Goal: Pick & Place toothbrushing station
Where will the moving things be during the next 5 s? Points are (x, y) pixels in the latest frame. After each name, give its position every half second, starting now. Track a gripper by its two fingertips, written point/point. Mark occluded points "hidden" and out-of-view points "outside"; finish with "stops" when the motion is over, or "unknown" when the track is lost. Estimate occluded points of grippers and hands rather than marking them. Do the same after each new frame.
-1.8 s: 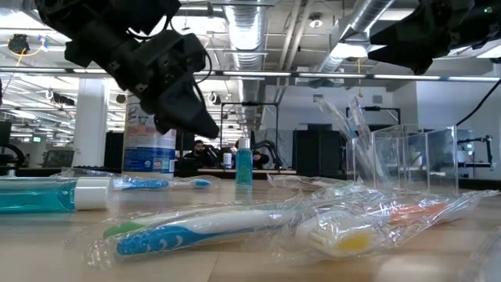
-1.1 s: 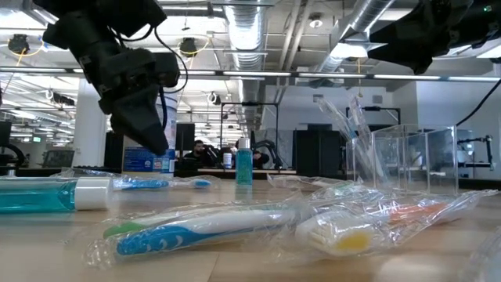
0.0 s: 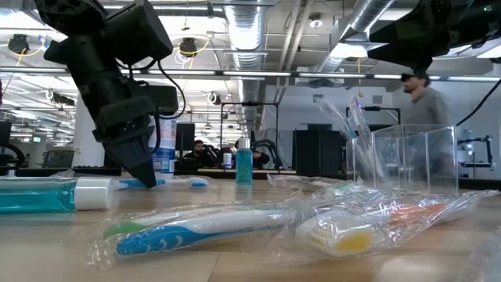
wrapped blue and white toothbrush: (147, 183) (159, 162) (180, 128) (229, 47) (245, 23) (280, 26) (317, 26) (337, 30) (343, 27) (345, 28) (348, 29)
robot's left gripper: (152, 187)/(154, 186) (155, 184)/(155, 184) (198, 122)/(198, 122) (240, 37)/(240, 37) (253, 14)/(253, 13) (288, 16)/(288, 15) (328, 10)/(329, 10) (347, 9)/(348, 9) (351, 6)/(352, 5) (353, 12)/(353, 12) (353, 14)/(354, 12)
robot's right gripper: (370, 39)/(367, 54) (370, 39)/(367, 54) (369, 38)/(367, 53) (370, 30)/(366, 47) (367, 20)/(363, 39) (357, 8)/(353, 27) (356, 0)/(351, 21) outside/(351, 17) outside/(353, 9) outside/(353, 7) outside

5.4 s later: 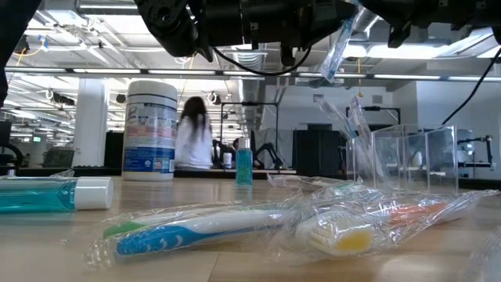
wrapped blue and white toothbrush: (348, 29) (356, 24) (376, 17) (394, 28) (402, 51) (410, 74) (413, 91) (412, 100) (410, 108) stops
robot's left gripper: (352, 17)/(355, 10) (332, 6)/outside outside outside outside outside stops
robot's right gripper: outside outside outside outside (414, 27)/(414, 27) (412, 50)/(412, 50) (407, 61)/(407, 62) (410, 74)/(409, 75) (409, 77)/(404, 81) (421, 67)/(403, 83) (425, 64)/(404, 82)

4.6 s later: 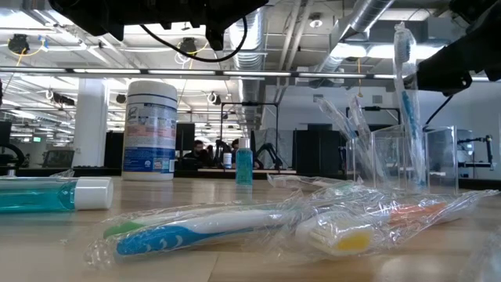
wrapped blue and white toothbrush: (409, 110) (408, 109) (433, 103) (437, 103) (442, 102) stops
robot's left gripper: outside outside outside outside (267, 27)/(267, 20) (281, 96)/(283, 94) (295, 134)/(296, 135) (295, 146)/(296, 152) (291, 164)/(291, 171) (295, 175)/(294, 183) (292, 184)/(290, 190)
robot's right gripper: (422, 66)/(403, 83) (426, 56)/(404, 76) (425, 53)/(403, 71) (423, 30)/(400, 50) outside outside outside outside outside stops

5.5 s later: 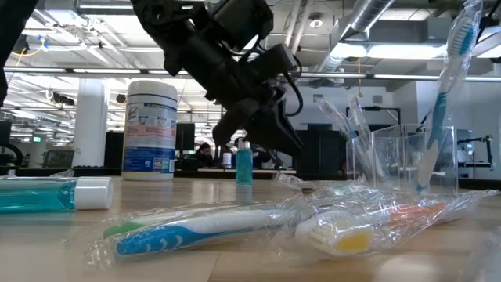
wrapped purple and white toothbrush: (315, 185) (315, 185) (313, 186) (307, 187) (301, 188) (295, 188) (289, 187) (289, 187) (286, 179) (285, 159) (288, 108)
robot's left gripper: (303, 151)/(301, 154) (303, 151)/(299, 158) (301, 164)/(297, 170) (293, 180)/(287, 187) (286, 187)/(280, 193) (272, 191)/(267, 194) (260, 188)/(255, 189) (261, 187)/(257, 189) (260, 187)/(259, 187) (256, 151)/(256, 151) (256, 99)/(256, 99)
robot's right gripper: outside outside outside outside outside outside outside outside outside/(350, 14) outside/(347, 11) (328, 19)/(320, 30)

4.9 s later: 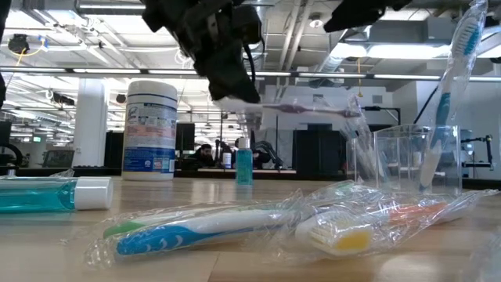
wrapped purple and white toothbrush: (288, 109) (287, 107) (289, 104) (290, 102) (291, 107) (295, 91) (300, 75) (323, 63) (355, 60) (372, 76) (377, 61)
robot's left gripper: (257, 102)/(257, 102) (256, 99)/(256, 99) (257, 97)/(257, 97) (259, 95)/(259, 95) (259, 94)/(259, 94) (262, 94)/(262, 92) (239, 61)/(239, 57) (218, 43)/(217, 40) stops
robot's right gripper: (334, 17)/(326, 29) (308, 56)/(303, 58) (291, 86)/(286, 83) (274, 108)/(271, 101) (272, 104)/(271, 104) (274, 106)/(274, 106) (276, 88)/(276, 88) (305, 27)/(305, 27) (343, 34)/(343, 34) (362, 57)/(362, 57) (369, 30)/(369, 30)

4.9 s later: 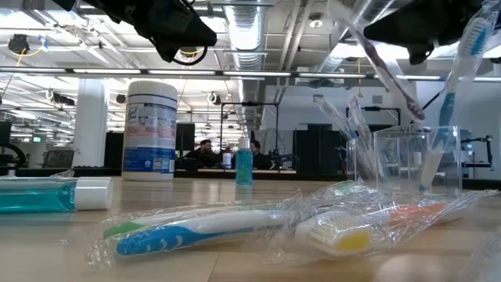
wrapped blue and white toothbrush: (450, 103) (450, 103) (450, 103) (450, 103) (450, 103) (450, 103) (436, 103) (420, 105) (413, 106) stops
wrapped purple and white toothbrush: (376, 61) (384, 60) (398, 63) (406, 59) (396, 67) (394, 84) (396, 100) (391, 116) (381, 124) stops
robot's left gripper: (216, 41)/(216, 38) (216, 41)/(216, 38) (212, 51)/(212, 49) (215, 46)/(214, 44) (215, 45)/(214, 43) (215, 45)/(215, 43) (215, 45)/(215, 43) (215, 45)/(215, 42) (215, 45)/(214, 43) (212, 42)/(211, 40) (194, 57)/(193, 55)
robot's right gripper: (366, 33)/(366, 33) (375, 31)/(375, 31) (385, 29)/(385, 29) (399, 31)/(399, 31) (389, 42)/(389, 42) (389, 60)/(389, 60) (392, 80)/(392, 80) (392, 81)/(392, 81) (397, 80)/(388, 87) (395, 20)/(388, 31) outside

